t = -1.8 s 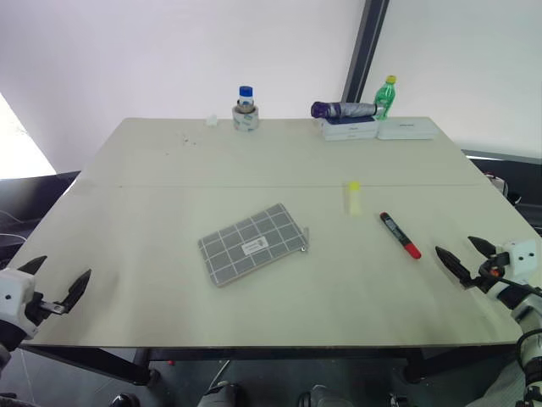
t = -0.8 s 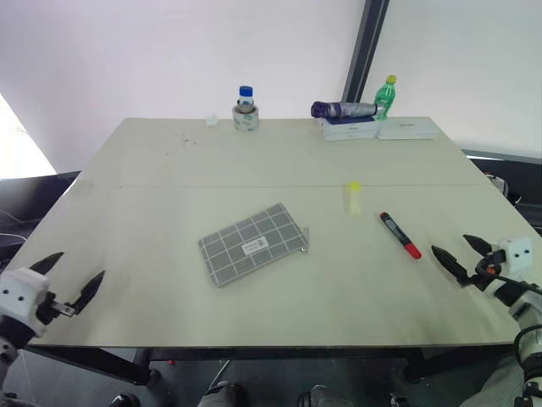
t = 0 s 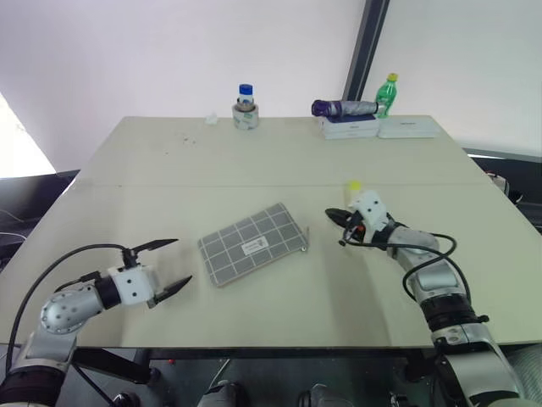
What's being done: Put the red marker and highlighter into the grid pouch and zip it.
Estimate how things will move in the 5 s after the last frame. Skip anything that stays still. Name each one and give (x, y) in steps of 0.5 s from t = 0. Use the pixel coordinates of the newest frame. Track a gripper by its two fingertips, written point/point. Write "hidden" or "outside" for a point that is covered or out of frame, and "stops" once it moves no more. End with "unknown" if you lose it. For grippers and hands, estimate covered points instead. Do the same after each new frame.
gray grid pouch: (252, 244) (252, 244) (252, 244) (254, 242) (255, 239) (252, 234) (247, 221) (249, 210) (253, 215) (259, 227) (262, 231)
left gripper: (179, 239)/(192, 276) (205, 243)/(210, 281) (218, 243)/(218, 282) (228, 252)/(226, 276) (232, 258)/(230, 267) (230, 251)/(227, 257) (224, 231)/(222, 237) (223, 218)/(220, 225) (224, 223)/(222, 230) (234, 240)/(232, 247) (242, 245)/(239, 252)
right gripper: (325, 211)/(328, 209) (311, 220)/(315, 217) (308, 223)/(312, 221) (305, 225)/(309, 223) (303, 226)/(307, 223) (303, 228)/(315, 217) (297, 233)/(314, 216) (287, 230)/(304, 214) (292, 226)/(301, 219) (284, 242)/(287, 239) (279, 253)/(285, 245)

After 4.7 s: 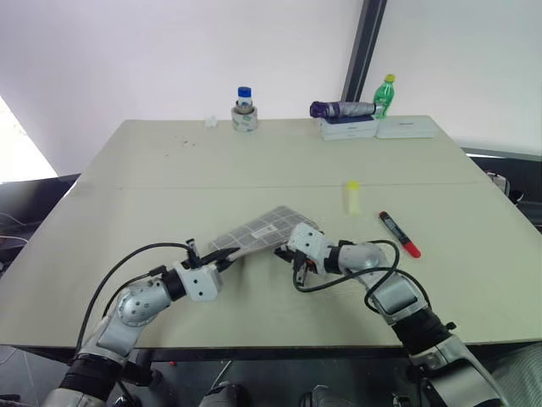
gray grid pouch: (263, 232) (260, 230) (256, 227) (253, 226) (249, 223) (250, 224) (253, 225) (257, 222) (263, 225) (265, 228) (269, 234)
red and black marker: (401, 236) (401, 236) (401, 236) (401, 236) (401, 236) (401, 236) (400, 235) (324, 252) (296, 237) (279, 241) (274, 235)
left gripper: (240, 248)/(238, 254) (241, 244)/(238, 251) (237, 241)/(235, 248) (234, 239)/(232, 247) (229, 237)/(229, 244) (230, 237)/(229, 245) (233, 239)/(232, 247) (236, 235)/(235, 242) (243, 237)/(241, 245) (246, 241)/(243, 248) (249, 243)/(246, 251)
right gripper: (274, 252)/(278, 248) (286, 251)/(295, 239) (304, 246)/(319, 224) (357, 231)/(383, 218) (388, 254)/(425, 248) (394, 236)/(430, 223) (390, 237)/(401, 232) (325, 259)/(331, 251) (295, 242)/(301, 233) (282, 246)/(285, 237) (276, 252)/(282, 225)

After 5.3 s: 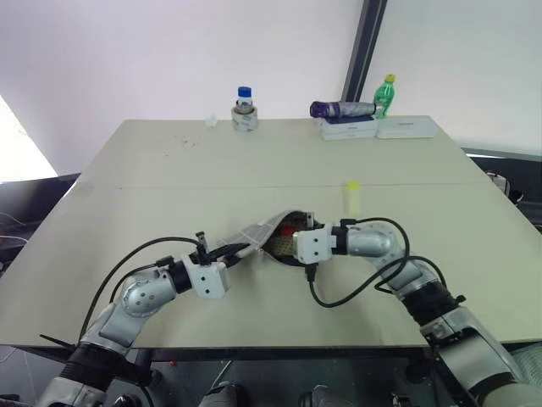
gray grid pouch: (271, 238) (258, 230) (249, 224) (249, 225) (249, 227) (251, 226) (254, 225) (259, 228) (259, 233) (258, 229) (262, 225)
yellow highlighter: (354, 198) (354, 198) (354, 198) (354, 198) (351, 197) (336, 196) (314, 223) (288, 239) (270, 238) hidden hidden
left gripper: (251, 244)/(247, 252) (238, 241)/(236, 249) (231, 239)/(229, 247) (232, 240)/(230, 248) (232, 242)/(230, 250) (232, 241)/(231, 248) (234, 238)/(233, 246) (240, 240)/(237, 248) (239, 244)/(236, 251) (236, 240)/(234, 248) (241, 233)/(239, 242)
right gripper: (273, 255)/(279, 219) (318, 250)/(340, 227) (346, 235)/(377, 227) (338, 213)/(367, 210) (339, 208)/(360, 205) (336, 210)/(349, 205) (322, 237)/(332, 227) (301, 250)/(300, 235) (278, 247)/(276, 229) (284, 238)/(292, 211) (277, 298)/(287, 272)

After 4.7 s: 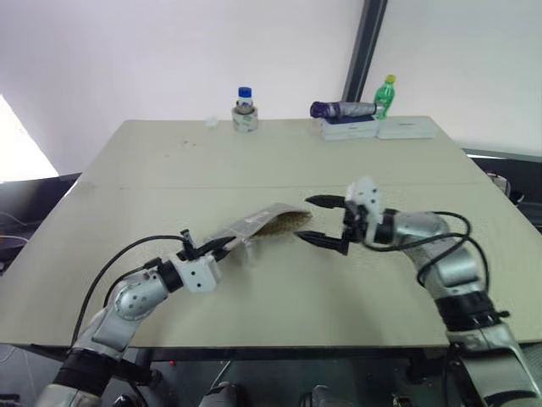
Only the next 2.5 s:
gray grid pouch: (258, 226) (263, 225) (264, 228) (262, 231) (262, 234) (261, 238)
left gripper: (236, 237)/(235, 244) (242, 234)/(240, 242) (244, 238)/(241, 246) (223, 246)/(225, 255) (172, 253)/(187, 266) (121, 261)/(149, 278)
right gripper: (294, 232)/(305, 199) (260, 286)/(276, 261) (250, 262)/(266, 246) (287, 254)/(293, 247) (323, 254)/(334, 240) (360, 253)/(375, 233)

